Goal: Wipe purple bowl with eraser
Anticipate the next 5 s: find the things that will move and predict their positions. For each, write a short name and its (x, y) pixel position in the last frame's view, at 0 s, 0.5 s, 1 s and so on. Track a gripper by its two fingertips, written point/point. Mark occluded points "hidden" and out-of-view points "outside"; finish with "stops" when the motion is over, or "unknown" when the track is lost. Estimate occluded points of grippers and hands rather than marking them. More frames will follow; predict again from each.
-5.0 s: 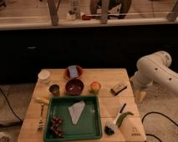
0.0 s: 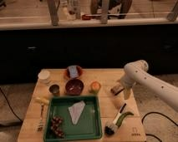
robot's right gripper: (126, 99)/(118, 84) (126, 99)/(118, 84) (125, 99)/(117, 84) (125, 98)/(117, 84) (124, 98)/(116, 84) (124, 99)/(115, 85) (123, 99)/(115, 85) (122, 99)/(114, 86) (119, 96)/(115, 89) (118, 92)/(117, 90) (117, 90)/(116, 88)

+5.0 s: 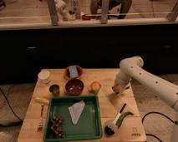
wooden eraser with dark felt: (120, 88) (116, 87) (112, 87) (108, 86) (104, 86) (99, 86) (95, 85) (91, 85) (87, 84) (82, 84) (78, 83)
robot's right gripper: (117, 90)/(116, 88) (115, 88)/(114, 87) (110, 88)/(109, 87) (105, 87)/(104, 86) (99, 86)/(98, 85) (93, 86)/(91, 85) (88, 85)/(87, 84) (86, 85)/(84, 84) (82, 85)/(80, 84) (79, 86)/(78, 85) (77, 86)/(76, 85)

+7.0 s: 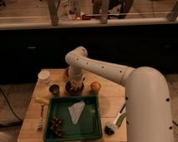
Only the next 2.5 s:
wooden eraser with dark felt: (77, 84) (77, 83) (69, 83) (71, 83) (75, 83) (77, 83)
robot's right gripper: (76, 87)/(74, 86) (76, 85)/(74, 84) (68, 86)/(66, 86) (68, 93)/(66, 93) (76, 91)/(74, 90) (76, 84)/(74, 84)

